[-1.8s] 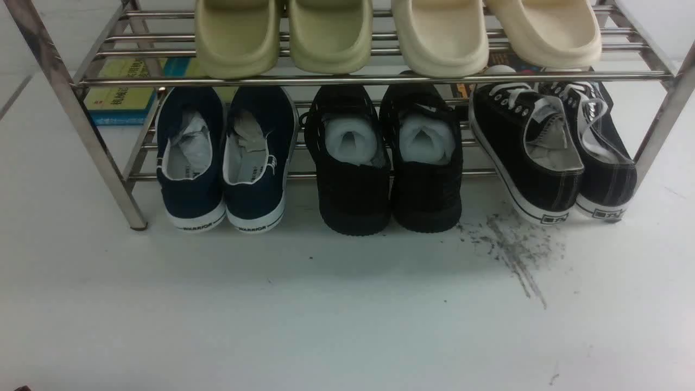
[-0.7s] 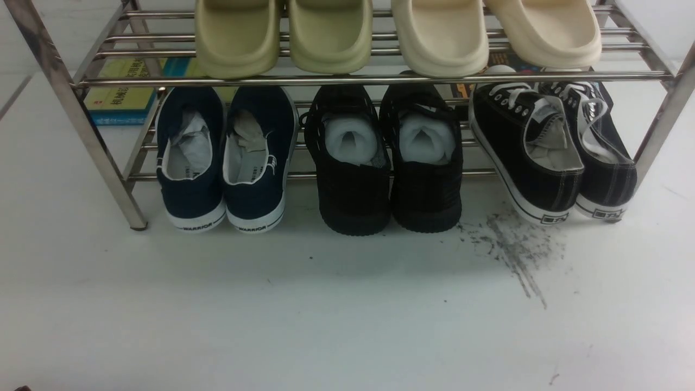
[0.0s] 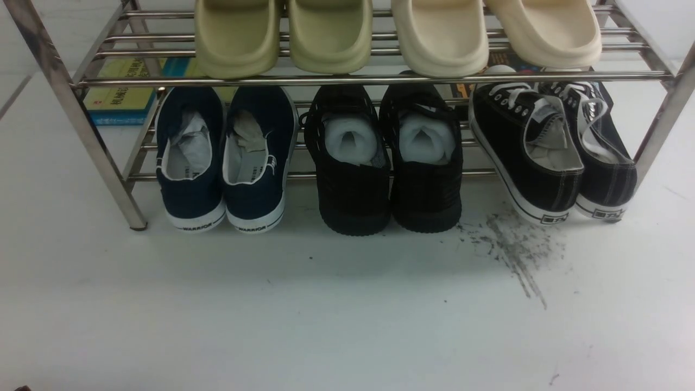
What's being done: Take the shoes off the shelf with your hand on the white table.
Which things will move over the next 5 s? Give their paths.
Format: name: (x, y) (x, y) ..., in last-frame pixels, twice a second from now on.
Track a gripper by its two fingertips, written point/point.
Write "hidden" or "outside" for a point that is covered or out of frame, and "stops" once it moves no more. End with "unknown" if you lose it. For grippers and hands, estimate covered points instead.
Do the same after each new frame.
black canvas sneaker with white laces: (527, 147) (527, 147) (527, 147) (527, 147) (527, 147) (527, 147) (525, 143) (538, 138) (576, 141) (629, 150) (632, 152)
black canvas sneaker with white laces: (587, 144) (587, 144) (587, 144) (587, 144) (587, 144) (587, 144) (591, 141) (594, 141) (592, 142) (609, 180) (617, 191)
metal shoe rack: (371, 96) (371, 96) (371, 96) (371, 96) (371, 96) (371, 96) (371, 95) (371, 95) (371, 95) (380, 111) (385, 117)
cream slipper: (542, 17) (542, 17) (542, 17) (542, 17) (542, 17) (542, 17) (542, 16) (542, 15) (542, 15) (564, 33) (575, 40)
all-black sneaker: (422, 154) (422, 154) (422, 154) (422, 154) (422, 154) (422, 154) (422, 154) (422, 154) (422, 154) (428, 178) (433, 186)
robot's right gripper: outside (694, 376)/outside outside (648, 225)/(660, 226) (524, 168)/(561, 151) (509, 183)/(541, 164) (516, 180)/(520, 178) (527, 168)/(528, 167) (563, 166)/(564, 166) (632, 111)/(634, 109) (639, 101)/(643, 99)

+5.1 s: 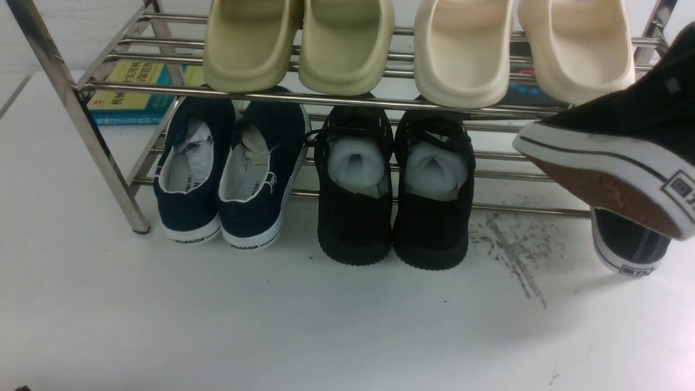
black canvas sneaker with white laces: (630, 152) (607, 204) (620, 217) (573, 289) (490, 348) (437, 351) (396, 347) (362, 344) stops
robot's right gripper: (620, 108)/(623, 107) (589, 227)/(591, 226) (642, 204)/(644, 203) (609, 298)/(611, 296) outside outside outside outside outside (345, 347)/(411, 308) (558, 178)/(558, 178)

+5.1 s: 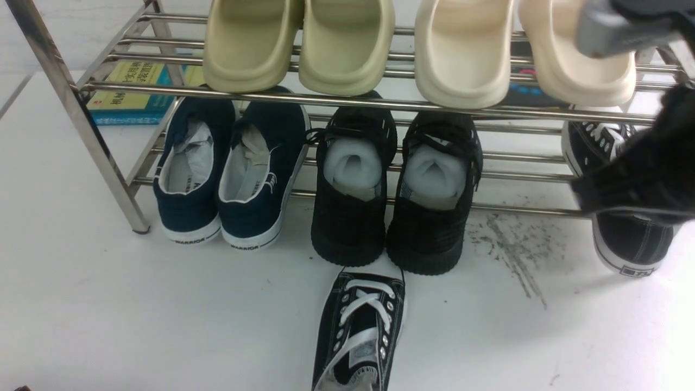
black canvas sneaker with white laces: (617, 191) (617, 191) (617, 191) (617, 191) (615, 164) (605, 140) (615, 143) (631, 151) (647, 160) (575, 240) (504, 320)
metal shoe rack: (386, 117) (386, 117) (386, 117) (386, 117) (388, 106) (390, 96) stops
cream slipper: (576, 40) (576, 40) (576, 40) (573, 34) (567, 19) (560, 5) (561, 18) (564, 38) (567, 59) stops
all-black sneaker: (434, 189) (434, 189) (434, 189) (434, 189) (443, 172) (445, 159) stops
robot's right gripper: (611, 194)/(612, 193) (646, 226)/outside (589, 224)/(643, 212) (592, 211)/(621, 202) (602, 182)/(604, 182) (588, 161)/(589, 160) (595, 155)/(596, 154) (615, 152)/(617, 152) (638, 149)/(640, 148) (566, 350)/(568, 349) (486, 348)/(489, 348)

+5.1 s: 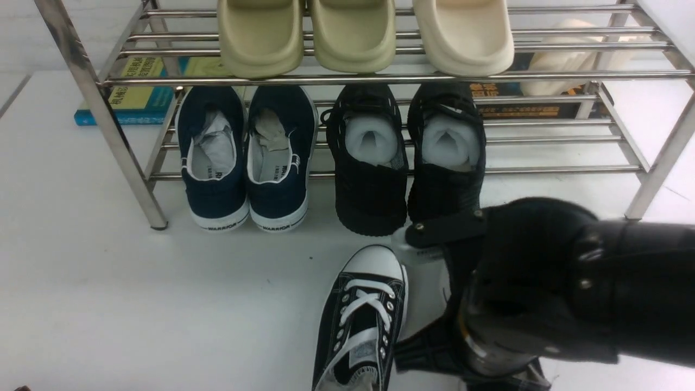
black canvas sneaker with white laces: (494, 331) (471, 334) stops
robot's right gripper: (472, 353)/(475, 352) (436, 369)/(443, 367) outside/(456, 377) (500, 317)/(532, 301) outside (586, 359)/(586, 359) (586, 358)/(586, 356) (589, 365)/(589, 361) (677, 357)/(680, 355) outside outside

